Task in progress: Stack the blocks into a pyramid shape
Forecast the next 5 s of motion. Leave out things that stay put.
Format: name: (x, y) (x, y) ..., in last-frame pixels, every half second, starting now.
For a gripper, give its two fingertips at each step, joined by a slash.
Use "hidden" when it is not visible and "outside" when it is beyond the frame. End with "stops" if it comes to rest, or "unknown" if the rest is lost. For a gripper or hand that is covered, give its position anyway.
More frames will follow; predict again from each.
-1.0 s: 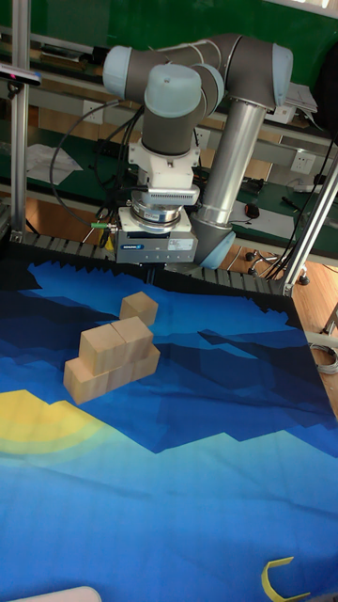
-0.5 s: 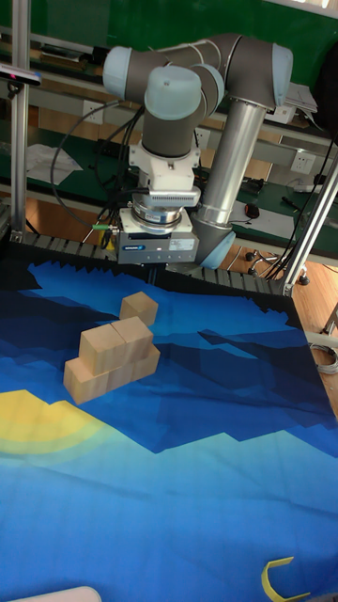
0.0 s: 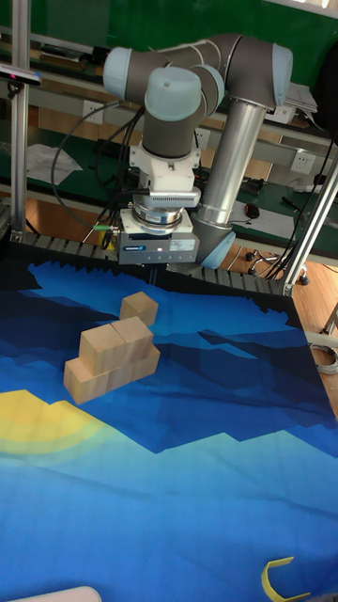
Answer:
robot gripper: (151, 284)/(155, 285) (152, 285)/(156, 285) (153, 285)/(157, 285) (156, 286)/(160, 286) (158, 286)/(162, 286) (158, 287)/(163, 287) (159, 288)/(163, 287) (158, 286)/(163, 286) stops

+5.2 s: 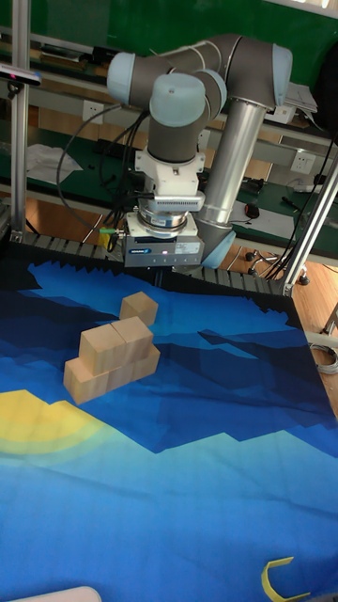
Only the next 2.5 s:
robot gripper: (156, 287)/(160, 287) (155, 285)/(159, 285) (155, 284)/(159, 284) (155, 281)/(159, 281) (160, 272)/(164, 271) (164, 264)/(168, 264)

